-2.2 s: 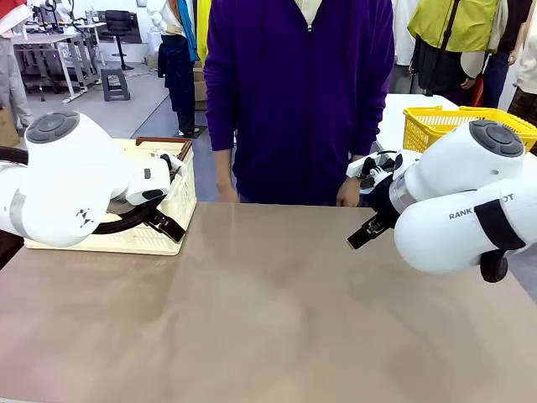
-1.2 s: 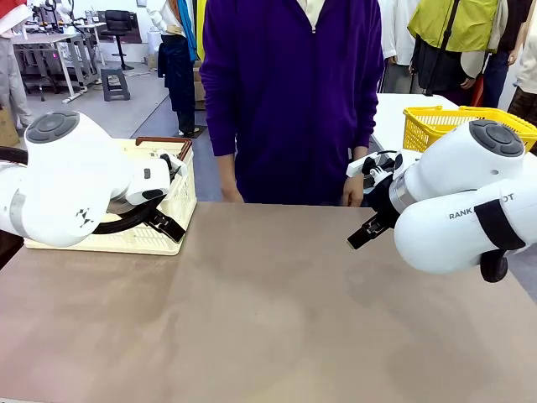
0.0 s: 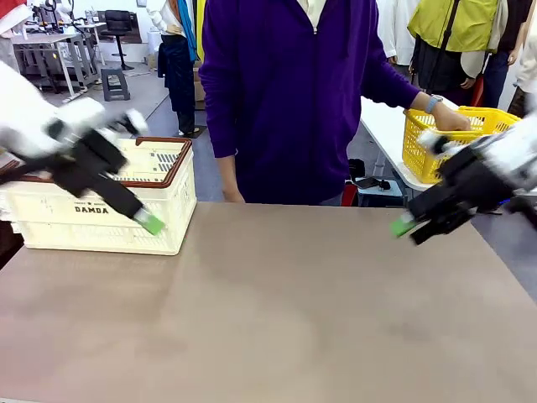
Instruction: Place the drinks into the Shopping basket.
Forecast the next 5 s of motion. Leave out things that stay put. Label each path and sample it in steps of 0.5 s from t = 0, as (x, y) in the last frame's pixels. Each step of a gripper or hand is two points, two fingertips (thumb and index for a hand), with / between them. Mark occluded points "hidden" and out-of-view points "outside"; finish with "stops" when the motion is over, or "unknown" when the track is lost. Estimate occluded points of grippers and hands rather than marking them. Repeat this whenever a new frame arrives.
blue Pocari Sweat can: hidden hidden (350, 155) (307, 229) (301, 243) stops
left gripper: (160, 228)/(155, 232) outside outside outside outside outside outside (114, 169)/(106, 187) (171, 177)/(146, 184) (64, 129)/(46, 149) (210, 152)/(183, 152)
hand on the left: (244, 207)/(237, 217) (242, 205)/(235, 213) (240, 203)/(233, 210) (232, 200)/(227, 201) (234, 200)/(229, 201) (232, 200)/(227, 201) (232, 200)/(227, 201) (229, 200)/(223, 204) (217, 201)/(211, 207) (205, 202)/(199, 209) (206, 202)/(200, 209)
hand on the right: (453, 136)/(468, 134) (399, 145)/(412, 151) (346, 154)/(356, 168) (285, 225)/(279, 238) (280, 236)/(273, 250) (284, 240)/(278, 255) (283, 240)/(277, 258) (283, 226)/(284, 238) (296, 205)/(306, 212) (319, 204)/(327, 207) (313, 204)/(320, 208)

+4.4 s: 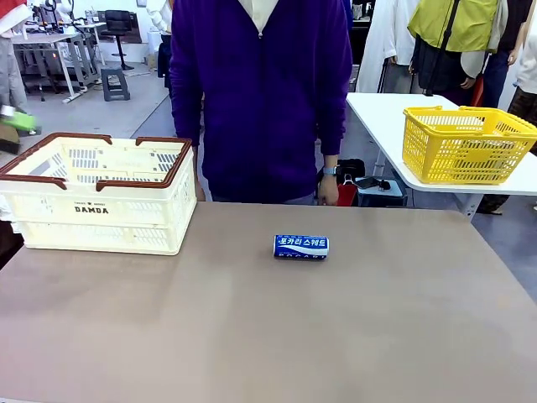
blue Pocari Sweat can: (301, 247) (301, 247) (301, 247) (301, 247) (301, 247) (301, 247) (301, 247) (301, 247) (294, 237) (257, 187) (221, 137)
green Chilsung cider can: hidden hidden hidden hidden (470, 119) (459, 133) (438, 228) (443, 294) stops
left gripper: (35, 124)/(18, 149) (181, 147)/(155, 151) (280, 224)/(273, 192) (297, 236)/(293, 197) (301, 234)/(297, 203) (307, 246)/(303, 219) (304, 258)/(301, 232) (299, 260)/(298, 235) (290, 252)/(290, 230) (258, 204)/(253, 186) (225, 157)/(216, 142)
hand on the left: (205, 201)/(199, 209) (206, 202)/(200, 209) (210, 201)/(203, 208) outside (234, 203)/(227, 210) (236, 204)/(229, 210) (233, 199)/(228, 202) (238, 198)/(234, 200) (239, 200)/(233, 203) (230, 201)/(224, 206) (222, 202)/(214, 209)
hand on the right: (321, 204)/(328, 207) (314, 204)/(321, 208) (380, 141)/(384, 149) (442, 136)/(453, 141) (455, 128)/(466, 129) (445, 129)/(464, 141) (423, 220)/(453, 240) (426, 283)/(458, 308) (419, 278)/(449, 302) (378, 247)/(398, 262) (336, 216)/(347, 222)

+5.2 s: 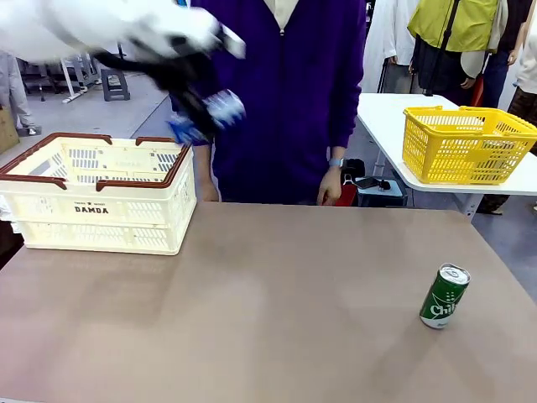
blue Pocari Sweat can: (206, 118) (94, 140) (76, 146) (96, 164) hidden hidden (136, 212) (147, 214) (156, 216) hidden hidden
green Chilsung cider can: hidden hidden hidden hidden hidden hidden hidden hidden (459, 119) (399, 142) (362, 143)
left gripper: (211, 138)/(201, 124) (109, 147)/(89, 140) (94, 151)/(70, 145) (111, 168)/(87, 163) (120, 184)/(97, 180) (124, 197)/(102, 194) (132, 179)/(98, 178) (90, 120)/(59, 144) (34, 86)/(17, 136) outside outside
hand on the left: (218, 202)/(211, 210) (206, 201)/(199, 209) (201, 200)/(194, 207) (209, 201)/(202, 209) (231, 204)/(223, 212) (262, 206)/(253, 214) (270, 207)/(263, 216) (263, 207)/(254, 215) (256, 203)/(248, 210) (264, 192)/(259, 199) (280, 171)/(278, 182)
hand on the right: (320, 204)/(326, 207) (311, 204)/(318, 208) (309, 204)/(316, 208) (315, 204)/(322, 208) (355, 174)/(361, 179) (417, 125)/(420, 131) (470, 135)/(486, 139) (482, 125)/(500, 123) (451, 111)/(471, 105) (396, 137)/(418, 139) (377, 163)/(392, 168)

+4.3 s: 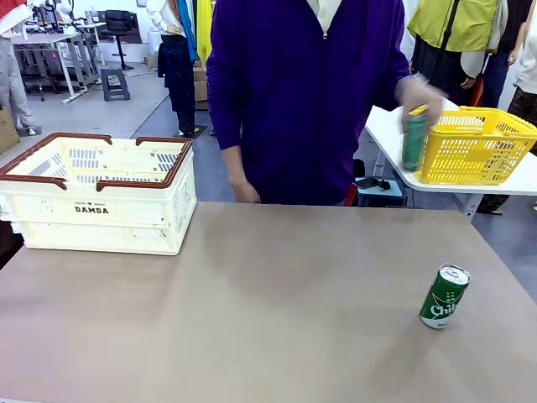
green Chilsung cider can: (445, 296) (445, 296) (445, 296) (445, 296) (445, 296) (445, 296) (445, 296) (445, 296) (443, 295) (442, 294) (428, 287)
green Chilsung cider can: (415, 141) (377, 142) (339, 144) (301, 145) (301, 146) (300, 146) (299, 145) (299, 145) (295, 149) (291, 152) (273, 170)
right gripper: outside outside outside (446, 225)/(477, 238) (441, 236)/(478, 246) (437, 264)/(482, 269) (437, 281)/(482, 286) (425, 297)/(470, 301) (427, 294)/(467, 297) (429, 290)/(463, 293) (419, 284)/(447, 285)
hand on the left: (258, 200)/(252, 206) (274, 179)/(270, 189) (289, 159)/(289, 172) (304, 139)/(308, 155) (304, 139)/(308, 156) (303, 138)/(307, 155) (303, 138)/(306, 154) (302, 138)/(305, 154) (298, 141)/(301, 158) (293, 144)/(296, 162) (277, 163)/(276, 179)
hand on the right: (404, 126)/(428, 128) (385, 153)/(402, 156) (365, 179)/(377, 185) (345, 206)/(352, 213) (340, 206)/(347, 212) stops

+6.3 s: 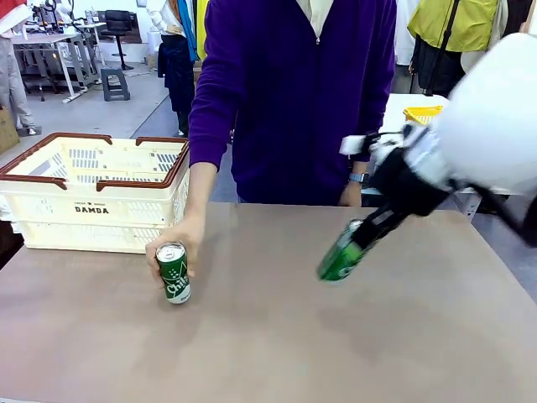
green Chilsung cider can: (344, 251) (380, 243) (357, 257) (297, 276) (264, 287) (248, 297) stops
left gripper: outside outside outside (11, 186)/(0, 214) outside outside outside outside outside (47, 165)/(27, 201) (136, 187)/(103, 198)
right gripper: (343, 259)/(351, 249) (380, 245)/(391, 242) (358, 257)/(370, 255) (296, 278)/(308, 271) (261, 292)/(274, 277) (243, 306)/(258, 284) (317, 255)/(342, 249) (417, 224)/(440, 240) outside outside outside
hand on the left: (192, 273)/(159, 280) (199, 266)/(153, 277) (230, 214)/(198, 224) (227, 194)/(216, 202) (214, 203)/(206, 210) (215, 203)/(206, 211) (214, 202)/(207, 209) (224, 203)/(216, 210) (242, 204)/(234, 211) (250, 204)/(243, 211) (249, 203)/(241, 211)
hand on the right: (341, 205)/(347, 211) (338, 204)/(344, 211) (329, 204)/(336, 211) outside outside outside outside (323, 204)/(330, 208) (332, 205)/(339, 212) (340, 205)/(347, 212) (339, 205)/(346, 212)

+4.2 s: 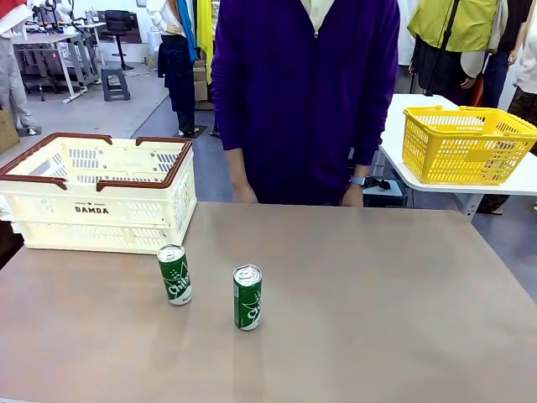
blue Pocari Sweat can: hidden hidden hidden hidden hidden hidden hidden hidden (506, 124) (510, 107) (439, 196)
left gripper: outside (47, 165)/(27, 201) (196, 201)/(154, 196) (216, 237)/(189, 220) (237, 273)/(225, 245) (249, 291)/(248, 252) (250, 303)/(252, 264) (250, 307)/(252, 271) (253, 303)/(255, 271) (253, 297)/(255, 265) (248, 311)/(249, 280)
hand on the right: (342, 206)/(349, 212) (338, 205)/(345, 212) (340, 205)/(347, 212) (340, 205)/(347, 211) (340, 205)/(347, 210) (385, 139)/(398, 142) (490, 118)/(505, 116) (475, 145)/(490, 150) (499, 122)/(511, 126) (501, 111)/(515, 105) (423, 200)/(447, 215)

